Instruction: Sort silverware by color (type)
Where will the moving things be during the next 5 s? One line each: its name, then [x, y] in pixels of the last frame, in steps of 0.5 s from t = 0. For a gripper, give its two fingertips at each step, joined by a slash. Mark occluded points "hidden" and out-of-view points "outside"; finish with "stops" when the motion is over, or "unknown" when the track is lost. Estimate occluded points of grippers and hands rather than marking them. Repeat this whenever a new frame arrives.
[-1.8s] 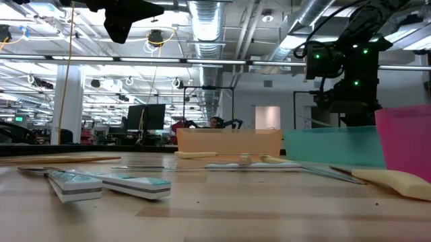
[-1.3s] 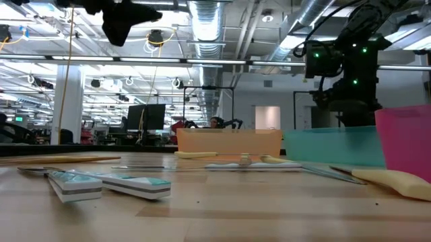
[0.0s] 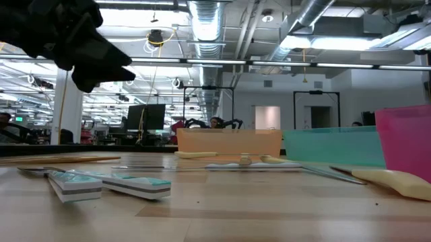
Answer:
robot's left gripper: [135, 76]/[133, 64] [169, 68]/[168, 56] [166, 73]/[166, 64] [166, 72]/[164, 61] [162, 50]/[157, 33] [172, 20]/[170, 5] [170, 1]/outside [168, 5]/outside outside [190, 9]/outside [185, 38]/[186, 28]
robot's right gripper: outside outside/[291, 1] [267, 13]/[269, 16] [248, 76]/[250, 77] [234, 52]/[238, 56] [269, 1]/[271, 7] outside [294, 19]/[294, 23] [304, 28]/[304, 34] [301, 30]/[303, 37] [278, 53]/[281, 60]

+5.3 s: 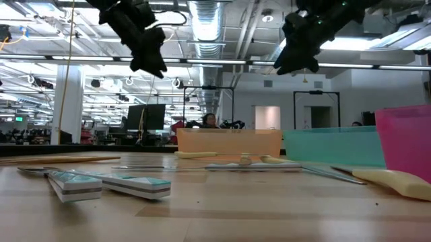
cream-handled utensil: [211, 155] [211, 155] [211, 155] [211, 155] [211, 155] [209, 155] [199, 156] [197, 151] [203, 128] [208, 84] [212, 26]
orange plastic bin: [230, 143] [230, 143] [230, 143] [230, 143] [230, 143] [229, 142] [227, 135] [224, 136] [222, 141] stops
robot's left gripper: [163, 77]/[167, 73] [188, 87]/[193, 79] [208, 63]/[209, 57] [226, 106]/[223, 103] [225, 138]/[221, 138] [215, 158]/[212, 161] [209, 163]/[208, 164] [209, 161]/[209, 162] [220, 134]/[220, 134] [226, 52]/[227, 52] outside
robot's right gripper: [273, 65]/[277, 72] [292, 79]/[293, 83] [294, 77]/[293, 82] [289, 69]/[289, 76] [289, 68]/[289, 75] [289, 68]/[289, 75] [287, 67]/[288, 74] [286, 66]/[287, 74] [281, 54]/[282, 62] outside/[277, 1] outside

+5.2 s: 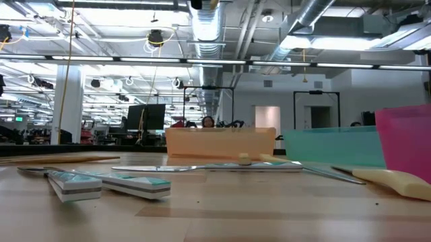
cream-handled utensil: [214, 3] [217, 6] [218, 6] [226, 8] [259, 13] hidden hidden hidden hidden hidden hidden
robot's left gripper: outside outside outside outside [231, 17]/[234, 9] [222, 40]/[227, 32] [219, 45]/[223, 36] [217, 47]/[219, 38] stops
robot's right gripper: outside outside outside outside outside [308, 6]/[309, 10] outside outside outside outside outside

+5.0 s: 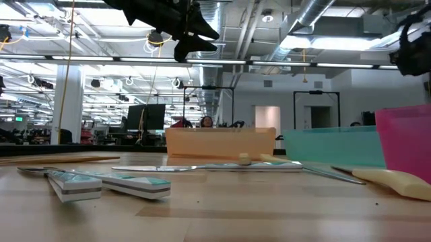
robot's left gripper: [216, 48]/[219, 38] [215, 48]/[217, 38] [202, 66]/[206, 57] [213, 53]/[216, 43] [198, 70]/[203, 61] [154, 102]/[158, 94] [138, 109]/[144, 104] [112, 123]/[118, 123] [92, 152]/[99, 152] [82, 165]/[83, 165] [101, 155]/[101, 155]
robot's right gripper: outside [395, 56]/[414, 71] [329, 25]/[339, 40] [299, 21]/[305, 33] [282, 40]/[288, 49] [271, 65]/[276, 73] [260, 76]/[264, 86] stops

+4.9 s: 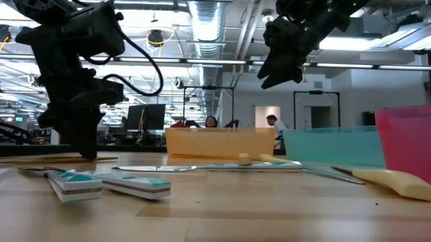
wooden knife: [57, 160] [88, 136] [119, 111] [149, 91] [180, 78] [204, 76] [219, 90] [229, 97] [229, 97] [229, 91] [227, 102]
robot's left gripper: [93, 159]/[93, 159] [124, 136]/[125, 136] [154, 110]/[154, 110] [185, 75]/[186, 75] [201, 48]/[201, 48] [205, 53]/[205, 53] [219, 73]/[220, 72] [231, 77]/[231, 76] [229, 81]/[229, 80] [238, 78]/[238, 78] [242, 91]/[242, 91]
robot's right gripper: [258, 76]/[263, 86] [258, 76]/[263, 86] [255, 73]/[260, 83] [254, 72]/[259, 82] [254, 72]/[259, 82] [254, 72]/[259, 82] [261, 35]/[265, 48] outside/[283, 3] outside stops

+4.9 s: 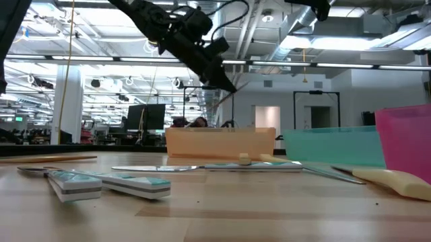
wooden knife: [226, 98] [234, 115] [231, 125] hidden hidden hidden hidden hidden hidden hidden hidden
robot's left gripper: [236, 91]/[236, 91] [254, 105]/[254, 105] [250, 121]/[250, 121] [244, 124]/[243, 125] [245, 124]/[243, 126] [258, 69]/[258, 70] [264, 5]/[264, 1] outside outside [154, 24]/[158, 20] [123, 94]/[128, 90]
robot's right gripper: outside outside outside outside outside/[287, 2] outside outside outside stops

